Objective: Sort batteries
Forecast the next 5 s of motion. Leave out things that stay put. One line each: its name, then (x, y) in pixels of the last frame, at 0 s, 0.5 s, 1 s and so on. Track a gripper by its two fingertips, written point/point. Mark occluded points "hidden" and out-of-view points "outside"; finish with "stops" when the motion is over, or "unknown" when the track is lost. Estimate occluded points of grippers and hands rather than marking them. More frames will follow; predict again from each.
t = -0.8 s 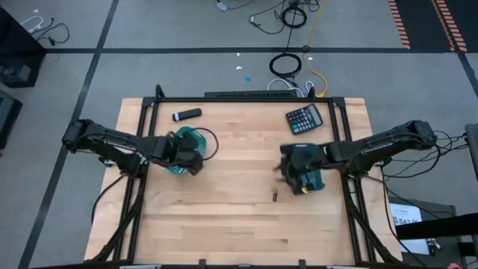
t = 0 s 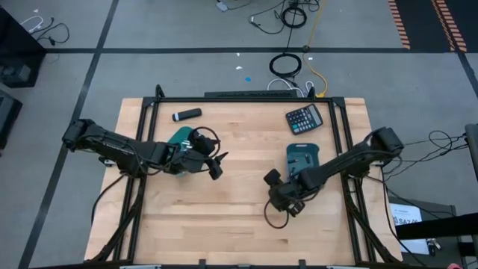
robot's left gripper: (221, 140)/(228, 152) (221, 141)/(228, 152) (220, 142)/(227, 153) (219, 142)/(226, 152) (220, 144)/(226, 155) (218, 150)/(219, 163) (204, 153)/(205, 166) (196, 158)/(194, 171) (184, 152)/(182, 165) (184, 152)/(184, 164) (186, 151)/(186, 162)
robot's right gripper: (276, 198)/(271, 192) (273, 196)/(272, 195) (282, 171)/(281, 170) (299, 168)/(299, 161) (286, 168)/(285, 158) (289, 161)/(289, 153) (297, 157)/(297, 153) (310, 153)/(309, 151) (314, 141)/(314, 140) (314, 133)/(314, 133) (309, 135)/(309, 135)

